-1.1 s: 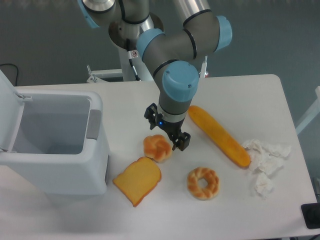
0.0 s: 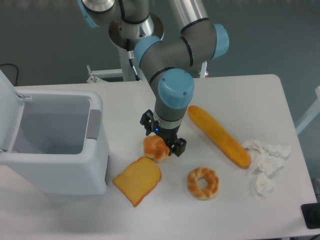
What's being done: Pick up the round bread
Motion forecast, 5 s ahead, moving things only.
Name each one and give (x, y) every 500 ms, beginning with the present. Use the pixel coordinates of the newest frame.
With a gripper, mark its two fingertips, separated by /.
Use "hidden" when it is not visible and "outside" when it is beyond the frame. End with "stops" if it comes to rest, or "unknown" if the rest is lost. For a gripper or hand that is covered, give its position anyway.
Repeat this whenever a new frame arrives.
gripper: (170, 152)/(150, 133) (168, 153)/(147, 136) (165, 151)/(145, 133) (161, 151)/(142, 133) (160, 152)/(141, 134) (163, 153)/(144, 136) (162, 154)/(144, 136) (163, 156)/(145, 139) (161, 157)/(142, 141) (162, 159)/(144, 143) (158, 156)/(150, 148)

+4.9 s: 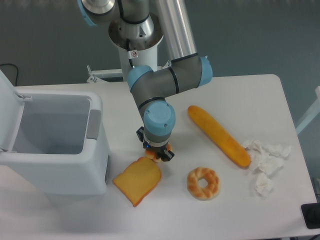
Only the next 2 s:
round knotted bread roll: (158, 149) (160, 151) (167, 156) (179, 157) (190, 149)
gripper: (159, 157)/(148, 147) (156, 154)/(155, 153) (162, 159)/(161, 158) (176, 158)/(174, 157) (185, 152)/(184, 151)

